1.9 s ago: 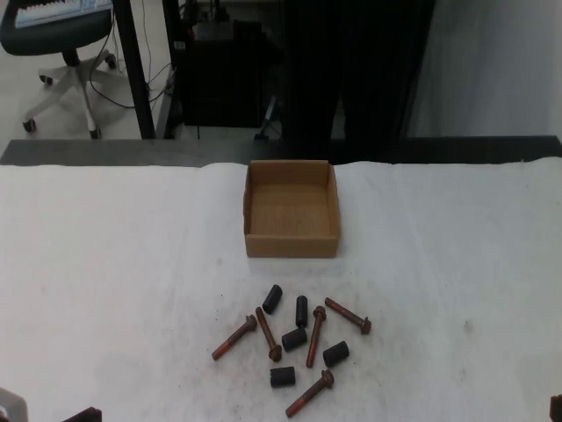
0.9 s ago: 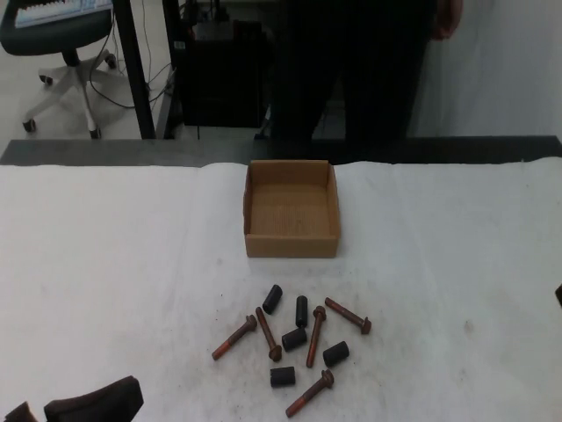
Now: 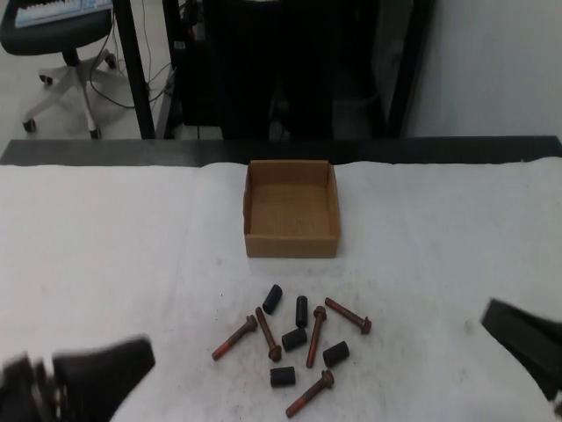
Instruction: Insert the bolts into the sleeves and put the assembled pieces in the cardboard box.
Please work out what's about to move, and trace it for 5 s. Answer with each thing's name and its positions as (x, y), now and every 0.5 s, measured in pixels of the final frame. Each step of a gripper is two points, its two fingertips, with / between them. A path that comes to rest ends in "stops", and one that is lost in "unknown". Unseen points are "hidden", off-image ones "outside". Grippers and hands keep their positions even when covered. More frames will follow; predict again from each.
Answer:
rusty bolt: (235, 338) (235, 338) (235, 338) (235, 338) (235, 338) (238, 345) (241, 346) (240, 346) (239, 346) (241, 239) (202, 207)
left gripper: (146, 345)/(152, 354) (190, 328)/(199, 338) (220, 331)/(237, 341) (225, 345)/(250, 360) (227, 339)/(246, 359) (234, 339)/(249, 358) (240, 339)/(252, 353) (242, 339)/(251, 350) (241, 338)/(249, 349) (248, 223)/(258, 236) (205, 186)/(213, 197)
right gripper: (493, 303)/(485, 320) (433, 252)/(430, 268) (404, 225)/(406, 241) (426, 227)/(429, 243) (436, 221)/(440, 236) (438, 233)/(442, 249) (438, 233)/(442, 249) (439, 233)/(443, 249) (444, 231)/(448, 247) (416, 230)/(419, 245) (379, 220)/(381, 237)

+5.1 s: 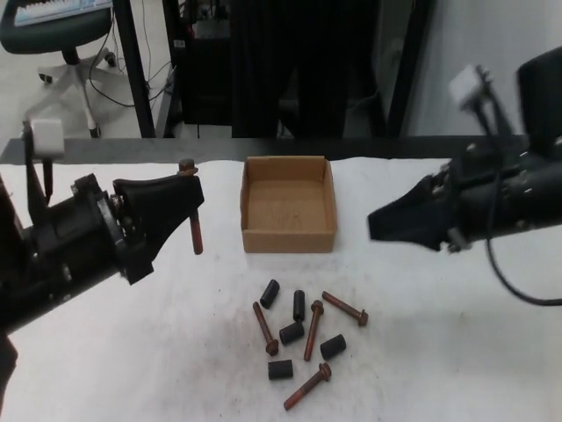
rusty bolt: (192, 204) (193, 205) (193, 215) (194, 217) (194, 219) (193, 238) (194, 253) (196, 263) stops
left gripper: (194, 183)/(201, 193) (195, 185)/(202, 193) (196, 194)/(203, 204) (196, 196)/(203, 206) (197, 198)/(204, 209) (197, 217)/(204, 227) (199, 232)/(206, 242) (199, 241)/(206, 251) stops
right gripper: (371, 218)/(372, 235) (288, 225)/(296, 240) (286, 237)/(293, 260) (308, 257)/(310, 280) (330, 277)/(328, 300) (335, 313)/(333, 338) (334, 326)/(334, 352) (334, 330)/(334, 355) (334, 339)/(335, 364) (332, 340)/(332, 365) (324, 340)/(323, 366)

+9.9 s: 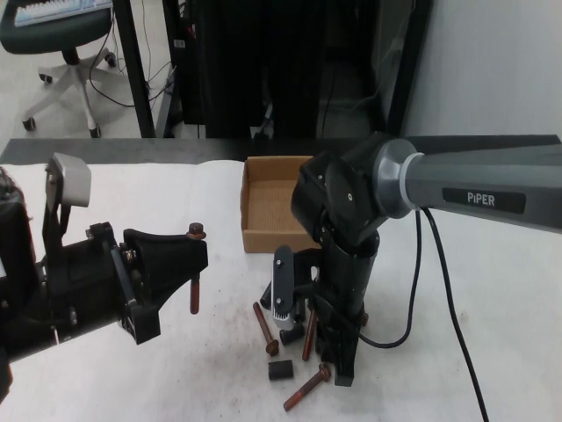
rusty bolt: (196, 266) (196, 266) (196, 266) (181, 193) (176, 136) (210, 142) (245, 149) (250, 163) (263, 177) (262, 189) (260, 192)
black sleeve: (328, 345) (326, 342) (281, 331) (271, 291) (262, 258) (262, 249) (262, 240) (260, 250) (260, 250) (274, 243) (263, 268)
rusty bolt: (311, 329) (311, 329) (300, 323) stops
black sleeve: (292, 332) (292, 332) (282, 326) stops
left gripper: (199, 244)/(206, 255) (199, 244)/(206, 255) (199, 244)/(206, 255) (182, 169)/(189, 181) (176, 111)/(183, 124) (211, 118)/(218, 133) (247, 126)/(254, 142) (253, 138)/(261, 153) (265, 151)/(273, 166) (265, 163)/(273, 178) (266, 166)/(273, 180)
right gripper: (326, 337)/(327, 355) (323, 334)/(325, 353) (277, 324)/(282, 340) (266, 284)/(269, 300) (257, 251)/(257, 266) (257, 243)/(254, 262) (256, 235)/(250, 258) (255, 244)/(248, 269) (255, 244)/(248, 269) (269, 239)/(263, 262) (258, 263)/(253, 287)

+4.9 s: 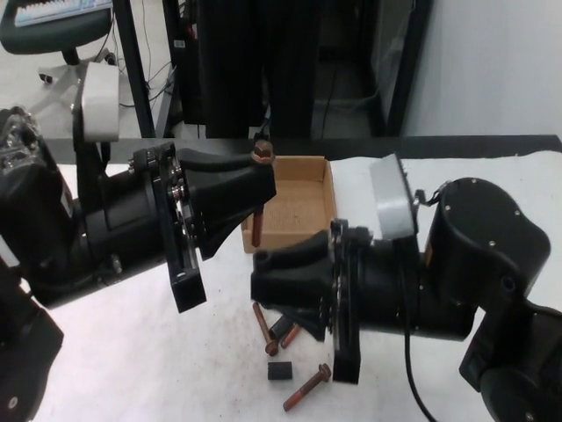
rusty bolt: (260, 192) (260, 192) (260, 192) (260, 192) (263, 196) (266, 198) (267, 197) (267, 208) (270, 209) (275, 219) (276, 249)
black sleeve: (263, 266) (264, 274) (264, 267) (264, 263) (263, 263) (263, 262) (263, 261) (263, 260) (268, 252) (275, 243) (276, 245)
left gripper: (266, 166)/(273, 180) (266, 166)/(273, 180) (266, 166)/(273, 180) (266, 166)/(273, 180) (270, 169)/(277, 183) (273, 170)/(280, 184) (274, 169)/(281, 184) (274, 180)/(282, 195) (269, 192)/(285, 214) (267, 200)/(288, 234) (255, 188)/(274, 222)
right gripper: (258, 262)/(253, 285) (259, 269)/(254, 294) (259, 262)/(253, 286) (258, 258)/(252, 282) (258, 258)/(252, 281) (258, 257)/(252, 280) (258, 256)/(252, 279) (258, 255)/(252, 278) (264, 248)/(258, 272) (271, 239)/(265, 263) (271, 240)/(265, 264)

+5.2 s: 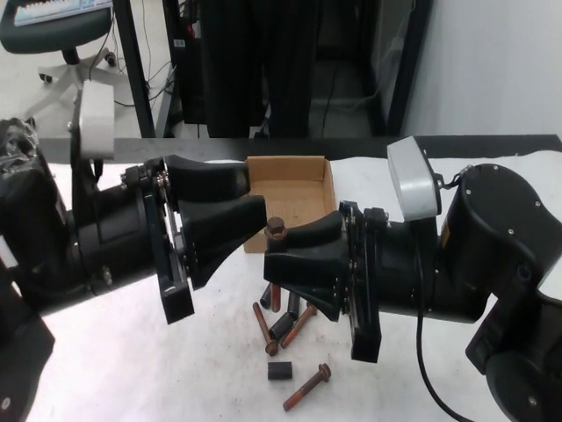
rusty bolt: (276, 263) (285, 242) (305, 132) (299, 182) (297, 195) (295, 208) stops
black sleeve: (276, 247) (285, 229) (303, 127) (296, 176) (295, 191) (294, 207) stops
left gripper: (246, 178)/(264, 212) (184, 122)/(192, 134) (175, 161)/(182, 171) (183, 180)/(190, 190) (183, 180)/(190, 190) (183, 180)/(190, 190) (199, 214)/(205, 225) (220, 257)/(223, 270) (220, 301)/(222, 313) (236, 344)/(235, 360) (273, 331)/(270, 353)
right gripper: (271, 242)/(265, 266) (281, 223)/(275, 244) (296, 125)/(295, 139) (289, 169)/(290, 180) (289, 162)/(291, 175) (290, 156)/(293, 169) (324, 173)/(327, 188) (367, 196)/(369, 214) (374, 224)/(377, 244) (369, 241)/(374, 263) (380, 247)/(386, 270)

